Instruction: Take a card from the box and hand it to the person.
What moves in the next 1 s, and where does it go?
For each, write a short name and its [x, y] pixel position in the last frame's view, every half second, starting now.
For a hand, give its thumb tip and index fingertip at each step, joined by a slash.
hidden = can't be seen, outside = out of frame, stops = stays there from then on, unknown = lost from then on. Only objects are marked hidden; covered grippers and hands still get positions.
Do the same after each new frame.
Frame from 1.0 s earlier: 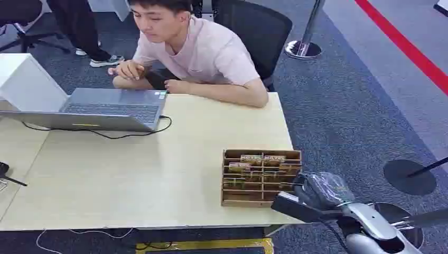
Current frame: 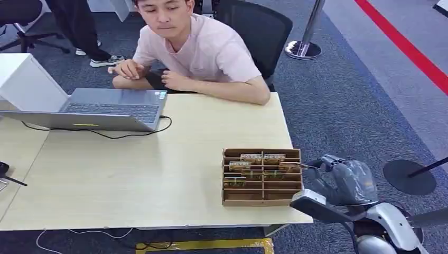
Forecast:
small printed card: [295, 166] [302, 136] [267, 121]
gray robot hand: [308, 171] [311, 144] [273, 126]
human hand on the left: [143, 67]/[136, 77] [140, 61]/[134, 69] [139, 58]/[134, 67]
human hand on the right: [164, 72]/[162, 79] [261, 107]/[267, 117] [272, 114]/[270, 132]

